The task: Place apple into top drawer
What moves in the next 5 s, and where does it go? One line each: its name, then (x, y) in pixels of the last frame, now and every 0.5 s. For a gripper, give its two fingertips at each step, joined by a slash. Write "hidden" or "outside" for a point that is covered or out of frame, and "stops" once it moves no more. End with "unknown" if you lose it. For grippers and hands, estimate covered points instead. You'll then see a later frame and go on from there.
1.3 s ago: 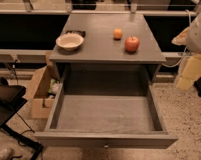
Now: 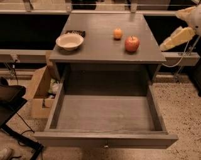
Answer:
red apple: (132, 44) (132, 44) (132, 44) (132, 44) (132, 44) (136, 38) (136, 36) (137, 35) (146, 22) (158, 37) (156, 47)
robot gripper: (161, 48)/(176, 13) (142, 44)/(155, 18) (127, 47)/(139, 27) (127, 49)/(137, 32) (128, 51)/(137, 37) (132, 44)/(138, 33) (132, 42)/(137, 32) (133, 40)/(138, 30) (140, 30)/(147, 15) (150, 44)/(159, 30) (149, 55)/(157, 41)

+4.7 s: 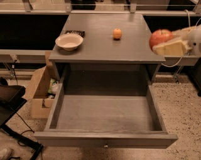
red apple: (162, 42) (153, 50) (145, 59) (124, 77) (107, 92) (102, 96) (99, 98) (98, 98) (100, 100) stops
robot gripper: (154, 49)/(163, 35) (146, 58)/(154, 44) (138, 66)/(146, 53) (118, 84)/(125, 72) (103, 98)/(110, 87) (97, 102)/(104, 91) (94, 104)/(101, 93) (94, 104)/(101, 93) (91, 111)/(110, 87) (93, 109)/(112, 85) (98, 104)/(117, 80)

